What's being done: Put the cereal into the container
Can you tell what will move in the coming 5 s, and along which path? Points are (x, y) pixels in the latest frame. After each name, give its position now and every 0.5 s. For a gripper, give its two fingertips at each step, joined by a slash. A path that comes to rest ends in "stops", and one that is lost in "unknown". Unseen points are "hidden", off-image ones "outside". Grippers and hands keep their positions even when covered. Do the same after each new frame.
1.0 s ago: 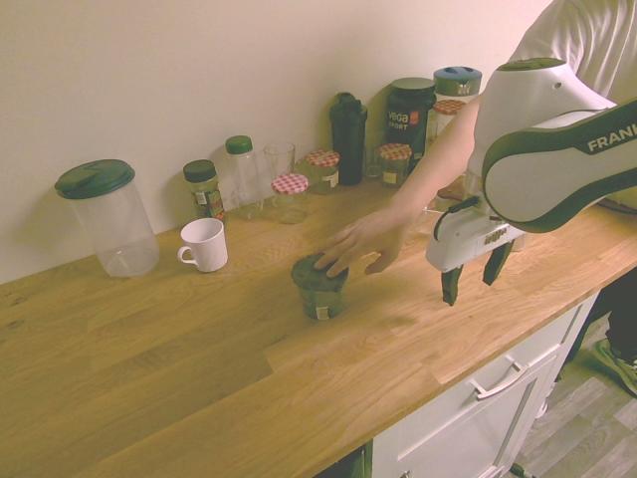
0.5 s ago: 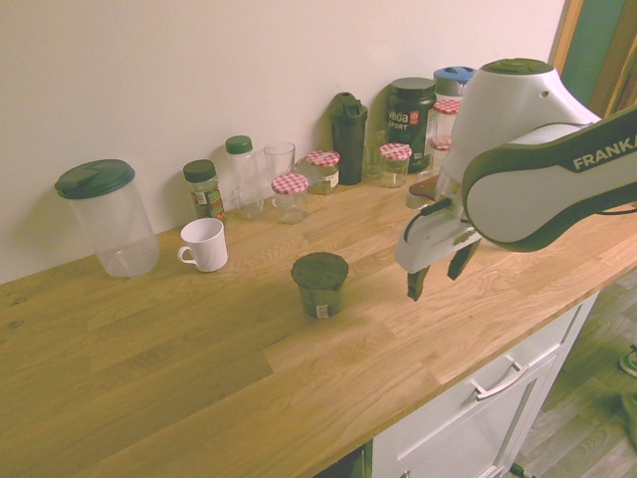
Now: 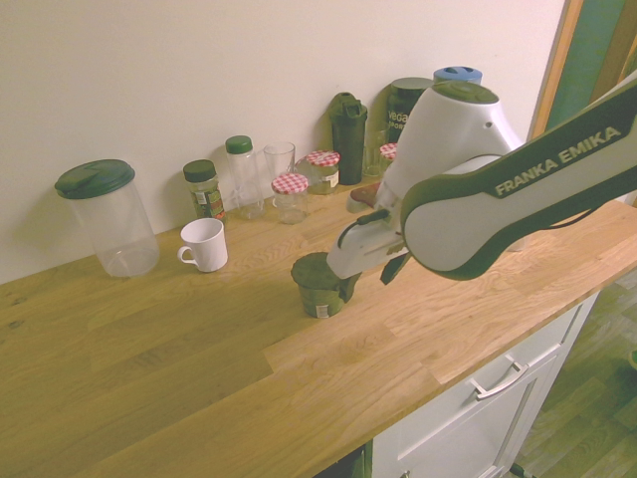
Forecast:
dark green cereal cup: (320, 285) (320, 285) (317, 283) (309, 285) (309, 285) (312, 283) (317, 277) (344, 220) (403, 168) (475, 165) (475, 189)
robot gripper: (344, 301)/(384, 284) (314, 317)/(353, 296) (304, 306)/(341, 284) (293, 303)/(331, 281) (291, 298)/(329, 276) (295, 296)/(332, 275) (301, 289)/(335, 270) (326, 231)/(362, 214) (384, 177)/(420, 163) (457, 172)/(492, 162) (457, 197)/(493, 189)

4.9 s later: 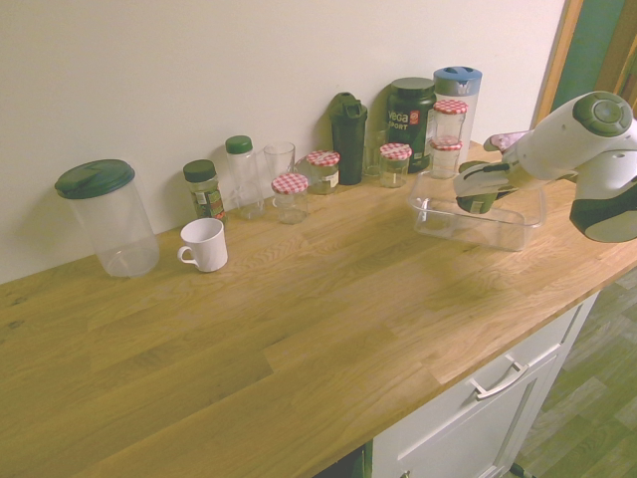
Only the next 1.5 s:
dark green cereal cup: (477, 187) (463, 198) (463, 167) (456, 196)
robot gripper: (459, 195)/(495, 186) (445, 210)/(483, 208) (444, 183)/(480, 183) (443, 180)/(480, 182)

